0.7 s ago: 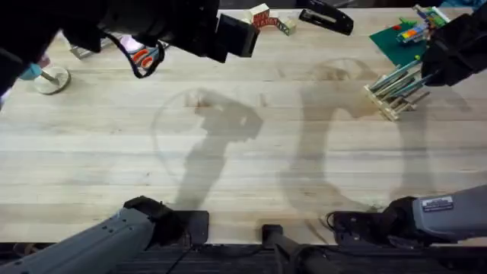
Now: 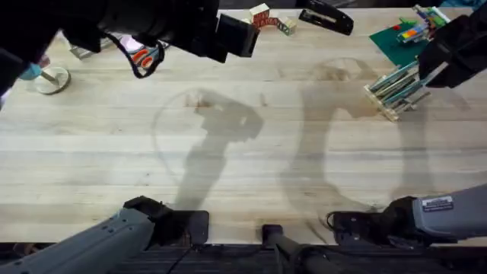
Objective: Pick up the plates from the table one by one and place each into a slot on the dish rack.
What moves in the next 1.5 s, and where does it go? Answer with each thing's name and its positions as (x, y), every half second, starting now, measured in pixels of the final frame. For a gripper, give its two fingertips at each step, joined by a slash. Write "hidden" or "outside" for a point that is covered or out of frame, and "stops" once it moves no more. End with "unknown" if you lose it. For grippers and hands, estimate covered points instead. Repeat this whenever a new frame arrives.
teal blue plate: (415, 85) (417, 90) (414, 93) (411, 96)
robot's right gripper: (429, 79)/(433, 83) (430, 85)/(433, 88) (451, 63)/outside (445, 75)/outside

